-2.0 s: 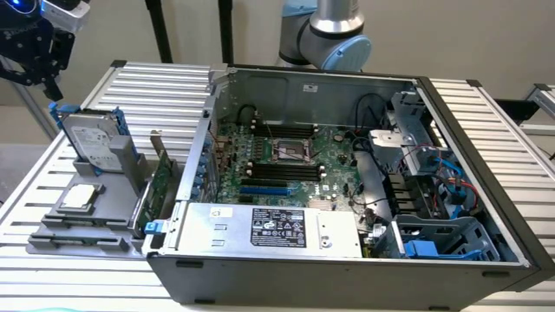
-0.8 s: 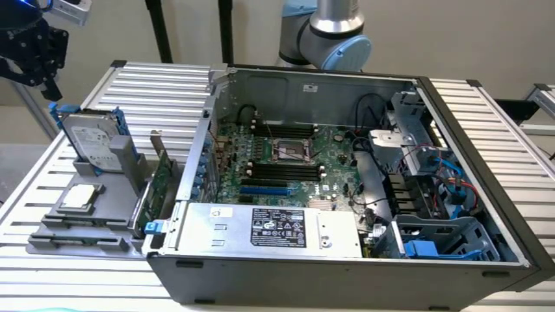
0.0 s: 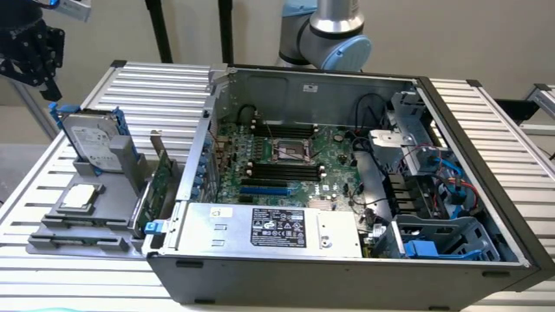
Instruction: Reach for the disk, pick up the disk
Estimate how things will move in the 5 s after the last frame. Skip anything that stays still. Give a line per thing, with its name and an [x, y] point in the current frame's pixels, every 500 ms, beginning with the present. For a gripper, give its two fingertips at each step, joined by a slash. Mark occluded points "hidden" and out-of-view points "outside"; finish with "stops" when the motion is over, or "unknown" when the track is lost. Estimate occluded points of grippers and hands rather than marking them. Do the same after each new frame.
gripper: [57, 101]/[57, 101] [58, 100]/[58, 100] [60, 99]/[59, 99] [63, 97]/[63, 97] [65, 98]/[65, 98] [66, 98]/[65, 99] [69, 98]/[69, 99] [69, 98]/[69, 99] [70, 98]/[68, 100] [72, 95]/[64, 106] [73, 92]/[60, 111]

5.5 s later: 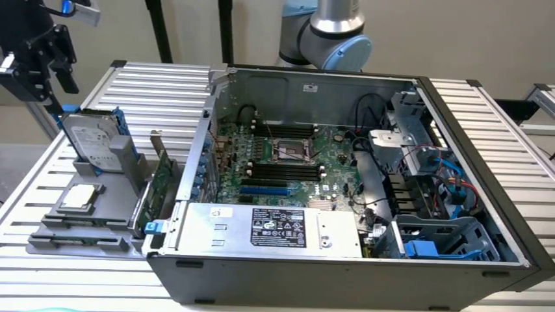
gripper: [74, 95]/[61, 114] [76, 99]/[63, 119] [78, 103]/[65, 123] [80, 106]/[68, 126] [81, 109]/[69, 129] [82, 111]/[70, 131] [83, 112]/[72, 132] stops

